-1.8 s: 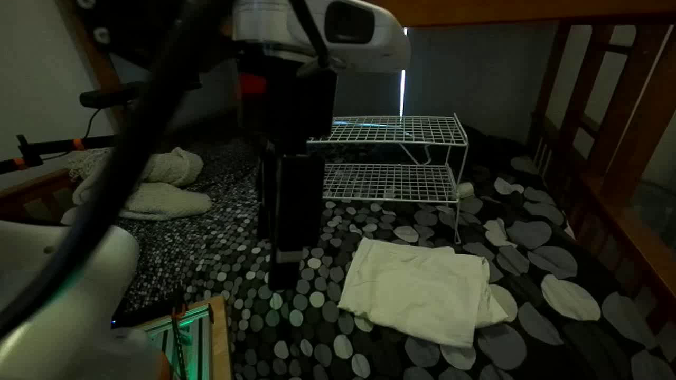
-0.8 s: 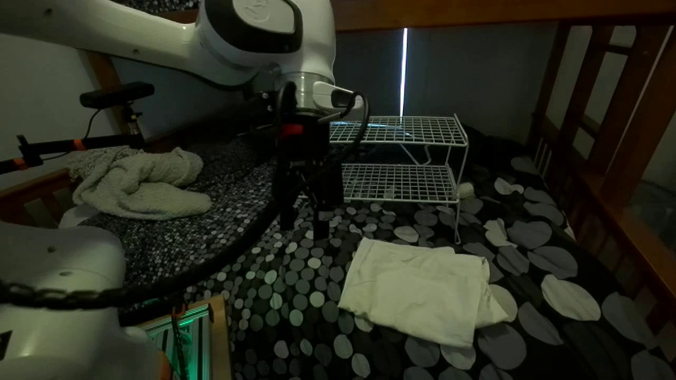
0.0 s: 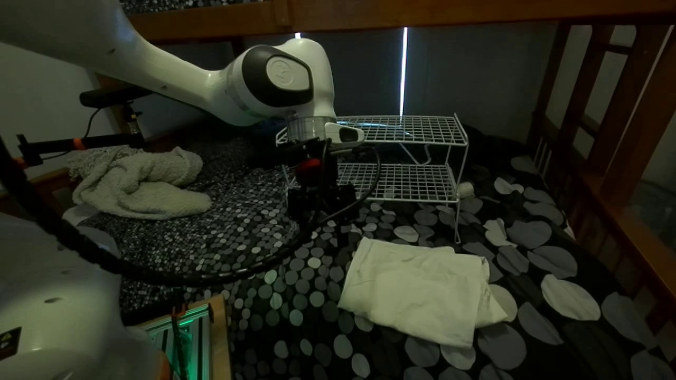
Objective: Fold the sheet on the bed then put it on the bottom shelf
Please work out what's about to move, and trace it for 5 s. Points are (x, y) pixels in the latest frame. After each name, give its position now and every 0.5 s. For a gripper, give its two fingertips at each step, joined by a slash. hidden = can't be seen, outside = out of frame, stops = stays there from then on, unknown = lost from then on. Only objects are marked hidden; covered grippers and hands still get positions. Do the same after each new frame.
gripper: (344, 247)/(309, 244) (356, 245)/(322, 243) (363, 254)/(331, 252) (364, 257)/(332, 256) (365, 261)/(334, 261) (370, 267)/(340, 269) (371, 270)/(343, 273) (374, 271)/(348, 275) (375, 272)/(355, 275) (377, 259)/(373, 260) (389, 252)/(388, 252)

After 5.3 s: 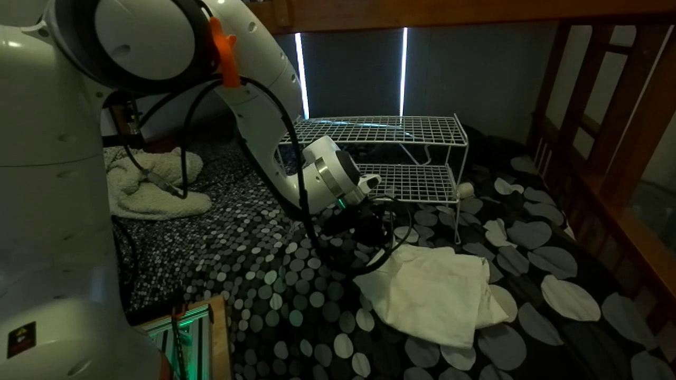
white sheet: (427, 290) (440, 294) (450, 297) (456, 298) stops
gripper: (389, 253)/(388, 253) (420, 253)/(419, 253) (448, 265)/(446, 265) (469, 275)/(468, 275) (491, 279)/(470, 282) (511, 277)/(474, 282) (509, 295)/(471, 288) (493, 296)/(457, 284) (475, 283)/(440, 276) (451, 282)/(420, 278) (443, 289)/(413, 287)

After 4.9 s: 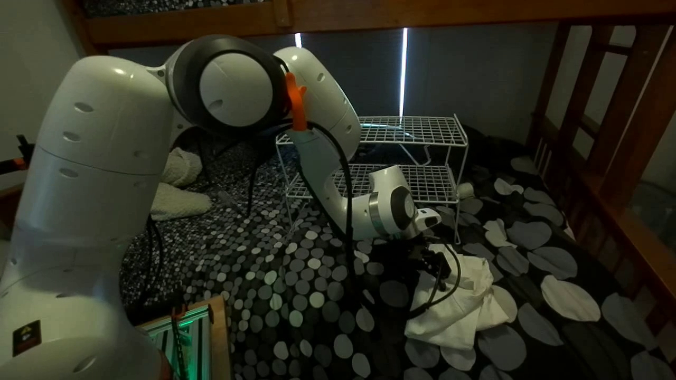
white sheet: (457, 299) (457, 299) (459, 299) (460, 296) (458, 275) (458, 239) (449, 216) (438, 194) (436, 193) (432, 192) (422, 185)
gripper: (443, 288)/(413, 285) (452, 292)/(422, 294) (462, 293)/(433, 297) (454, 292)/(442, 294) (447, 256)/(445, 258) (445, 218)/(443, 221) (434, 198)/(433, 201) (421, 175)/(420, 177) (419, 175)/(418, 178) (417, 171)/(416, 174) (408, 167)/(407, 169)

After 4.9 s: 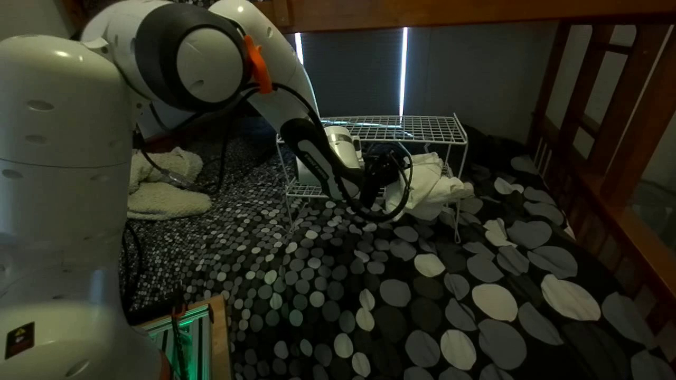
white sheet: (426, 187) (414, 181) (408, 179) (403, 177) (401, 178) (400, 179) (399, 179) (400, 183) (395, 181) (390, 179) (386, 180)
gripper: (411, 167)/(409, 169) (400, 164)/(399, 167) (384, 153)/(383, 155) (395, 159)/(391, 167) (402, 160)/(390, 180) (403, 162)/(387, 182) (397, 150)/(380, 168) (400, 158)/(381, 172) (392, 155)/(373, 167) (385, 151)/(365, 164) (378, 150)/(358, 164)

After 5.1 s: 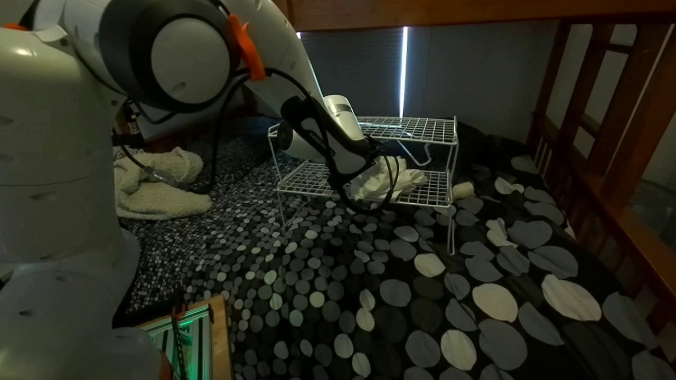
white sheet: (386, 180) (386, 182) (384, 183) (383, 187) (382, 191) stops
gripper: (378, 150)/(358, 164) (380, 148)/(360, 160) (380, 145)/(361, 155) (371, 144)/(352, 155) (353, 145)/(331, 153) (375, 187)/(350, 192) (367, 188)/(340, 193) (359, 189)/(332, 196) (358, 184)/(330, 191) (363, 178)/(334, 183) (356, 184)/(326, 188)

